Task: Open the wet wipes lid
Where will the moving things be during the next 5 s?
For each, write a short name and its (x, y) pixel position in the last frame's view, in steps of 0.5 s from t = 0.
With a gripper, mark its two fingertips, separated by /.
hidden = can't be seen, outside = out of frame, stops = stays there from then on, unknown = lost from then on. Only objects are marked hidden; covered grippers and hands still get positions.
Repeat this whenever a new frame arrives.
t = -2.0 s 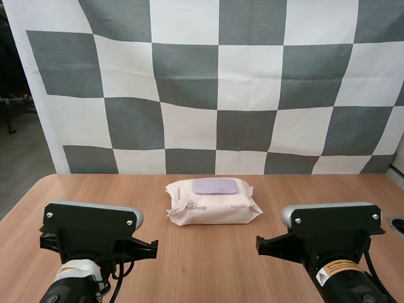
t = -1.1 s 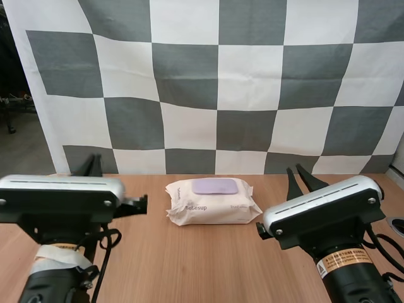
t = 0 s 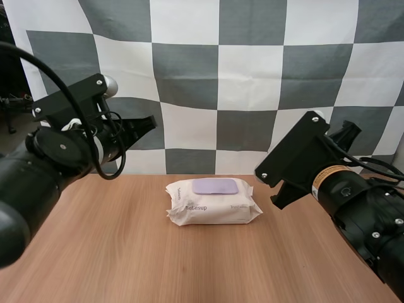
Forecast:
robot's left gripper: (123, 131)/(123, 131) (157, 170)/(157, 170) (140, 187)/(140, 187) (161, 196)/(173, 195) (180, 206)/(190, 210) (175, 200)/(185, 207) (173, 202)/(186, 210) (184, 209)/(196, 217) (189, 214)/(193, 217) stops
robot's right gripper: (297, 148)/(297, 148) (252, 140)/(252, 140) (239, 147)/(240, 146) (225, 173)/(233, 155) (222, 177)/(229, 159) (220, 178)/(227, 160) (220, 179)/(228, 160) (221, 179)/(229, 161) (225, 176)/(228, 168) (218, 198)/(221, 180) (215, 194)/(218, 177)

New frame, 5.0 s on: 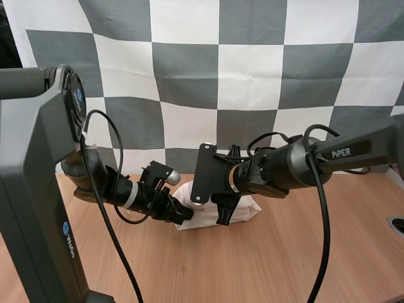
robot's left gripper: (190, 217)/(191, 218) (190, 217)/(191, 218) (190, 218)/(191, 219) (192, 218)/(193, 219) (192, 219)/(193, 220) (191, 216)/(192, 217) (150, 164)/(163, 170) (138, 146)/(138, 146) (118, 133)/(118, 133) (117, 186)/(117, 186) (114, 206)/(114, 206)
robot's right gripper: (215, 194)/(218, 177) (216, 188)/(217, 185) (213, 185)/(213, 184) (209, 172)/(209, 171) (209, 167)/(209, 167) (211, 166)/(211, 166) (225, 125)/(230, 118) (262, 83)/(262, 83) (277, 84)/(277, 84) (293, 160)/(293, 160) (294, 190)/(294, 190)

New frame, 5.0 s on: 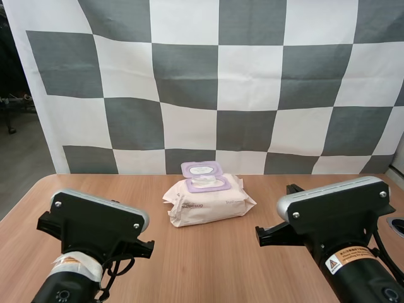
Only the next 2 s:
robot's left gripper: (114, 206)/(114, 206) (100, 214)/(101, 214) (119, 214)/(119, 214) stops
robot's right gripper: (294, 190)/(294, 190) (289, 219)/(289, 219) stops

